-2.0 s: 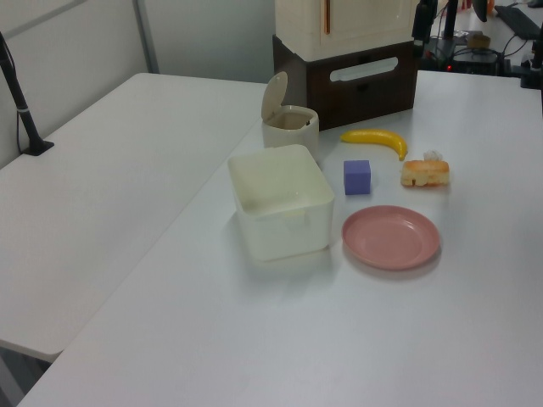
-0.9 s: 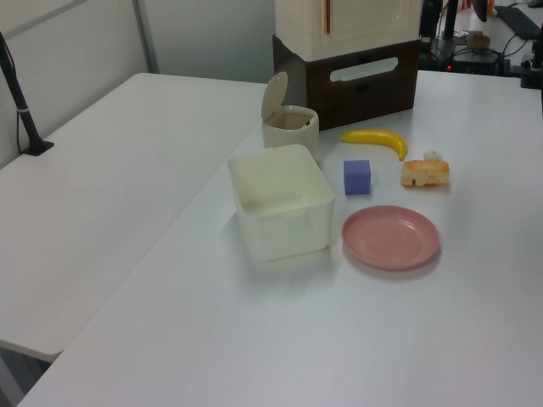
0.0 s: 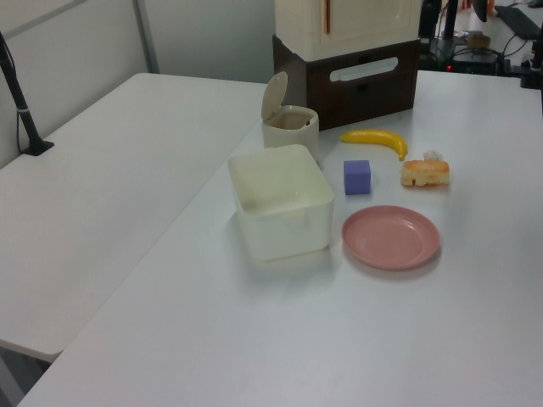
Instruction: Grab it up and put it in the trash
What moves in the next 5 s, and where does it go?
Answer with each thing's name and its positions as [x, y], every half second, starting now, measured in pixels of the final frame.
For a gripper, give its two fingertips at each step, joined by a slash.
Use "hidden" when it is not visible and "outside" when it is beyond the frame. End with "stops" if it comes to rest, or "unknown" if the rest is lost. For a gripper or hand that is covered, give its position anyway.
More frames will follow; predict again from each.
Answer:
gripper: [429, 38]/[423, 53] [427, 38]/[421, 54] [426, 41]/[421, 57] [426, 41]/[421, 57] [427, 43]/[422, 58] [434, 60]/[429, 75] [442, 90]/[440, 109] [442, 112]/[441, 131] [434, 139]/[438, 160] [437, 135]/[440, 156] [436, 147]/[440, 168]

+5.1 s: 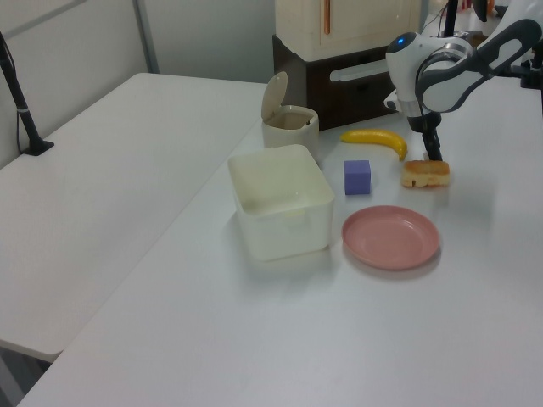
white crumpled paper ball: [433, 158] [433, 158] [419, 132] [411, 96] [388, 83] [355, 78] [317, 96] [295, 102] hidden hidden hidden
gripper: [435, 148]/[440, 168] [436, 155]/[437, 163] [422, 139]/[422, 144] [413, 102]/[412, 105] [388, 88]/[387, 91] [353, 79]/[351, 82] [313, 106]/[311, 109] [292, 107]/[289, 110] [293, 108]/[290, 111] [297, 104]/[290, 114] [300, 96]/[290, 109]

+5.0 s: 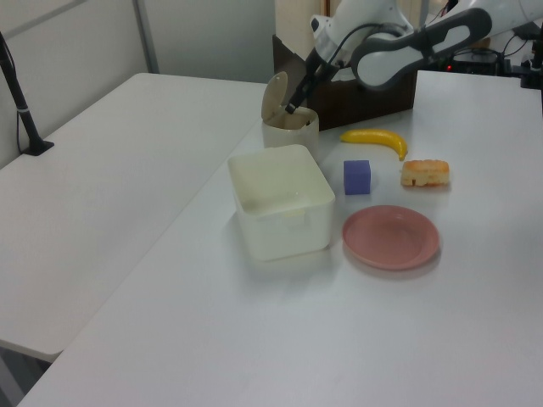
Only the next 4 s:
gripper: [300, 97]/[290, 110] [337, 59]/[327, 72] [405, 30]/[395, 42] [435, 33]/[425, 47] [435, 42]/[424, 59] [433, 40]/[424, 53] [411, 41]/[400, 50] [404, 50]/[391, 60] [410, 58]/[398, 68]

